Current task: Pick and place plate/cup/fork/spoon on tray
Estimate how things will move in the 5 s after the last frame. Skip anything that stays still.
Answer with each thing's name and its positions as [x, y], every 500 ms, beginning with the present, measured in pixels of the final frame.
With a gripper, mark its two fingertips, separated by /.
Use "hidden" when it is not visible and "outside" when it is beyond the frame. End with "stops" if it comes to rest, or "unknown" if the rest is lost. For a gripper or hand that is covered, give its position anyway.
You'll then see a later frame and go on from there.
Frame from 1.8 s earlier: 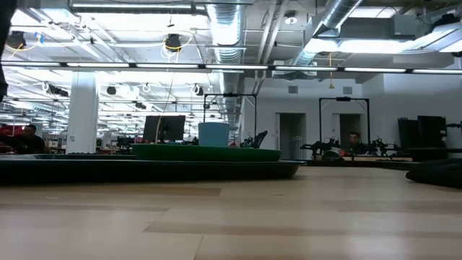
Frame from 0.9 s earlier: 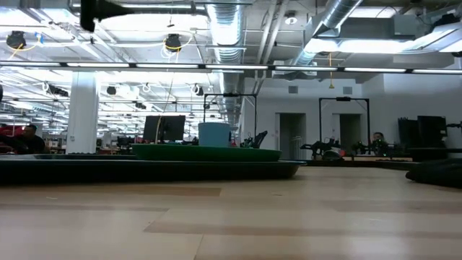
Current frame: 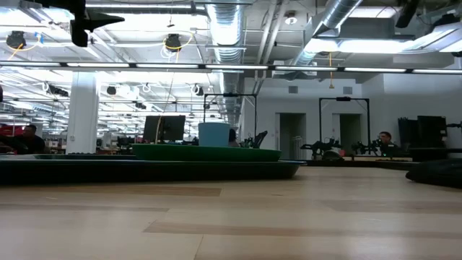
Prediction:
robot's left gripper: [125, 18]/outside [133, 24]/[135, 4] [140, 8]/outside [131, 15]/outside [132, 15]/outside [134, 17]/outside [134, 17]/outside [134, 18]/outside [136, 23]/[138, 3] [139, 20]/outside [139, 16]/outside

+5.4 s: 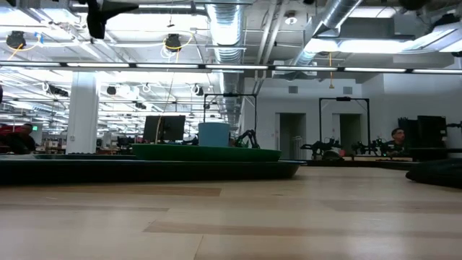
robot's left gripper: [140, 4]/outside outside outside outside outside outside outside outside [102, 63]/[112, 40] [57, 88]/[67, 57] outside

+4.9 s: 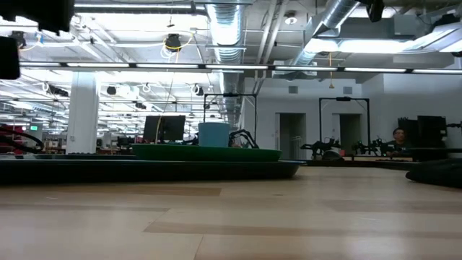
fork with red handle: hidden hidden hidden hidden hidden hidden hidden hidden [4, 215] [32, 32] hidden

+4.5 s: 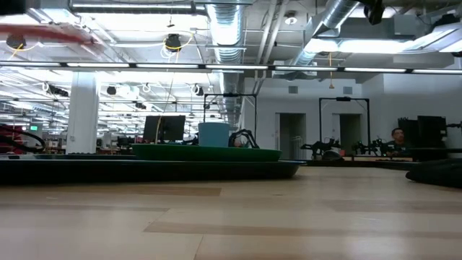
fork with red handle: [32, 32] hidden hidden hidden hidden hidden hidden hidden hidden hidden [165, 21]
robot's right gripper: outside outside outside outside outside outside outside outside outside outside [221, 37]/[221, 37]

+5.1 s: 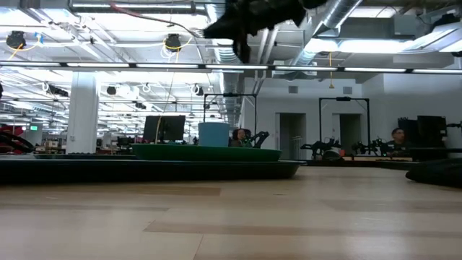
fork with red handle: [165, 21] hidden hidden [131, 14] [110, 54] [100, 105] [92, 133] [92, 146] [90, 151] [87, 152] [85, 153]
robot's left gripper: outside outside [171, 6]/outside [179, 8]/[179, 7] [152, 48]/[152, 48] [123, 112]/[123, 112] [114, 137]/[114, 137] [115, 150]/[115, 150] [113, 155]/[113, 155] [105, 160]/[105, 160] [102, 162]/[102, 162]
robot's right gripper: [208, 30]/[208, 30] outside outside outside outside outside outside outside outside outside outside

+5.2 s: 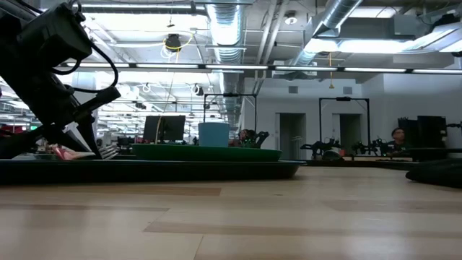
fork with red handle: [84, 154] [86, 157] [88, 159] stops
robot's left gripper: [101, 162]/[101, 162] [96, 166]/[99, 165] [90, 170]/[104, 162] [96, 166]/[111, 156] [111, 151]/[124, 140] [125, 110]/[134, 98] [140, 25]/[139, 7] outside outside outside outside

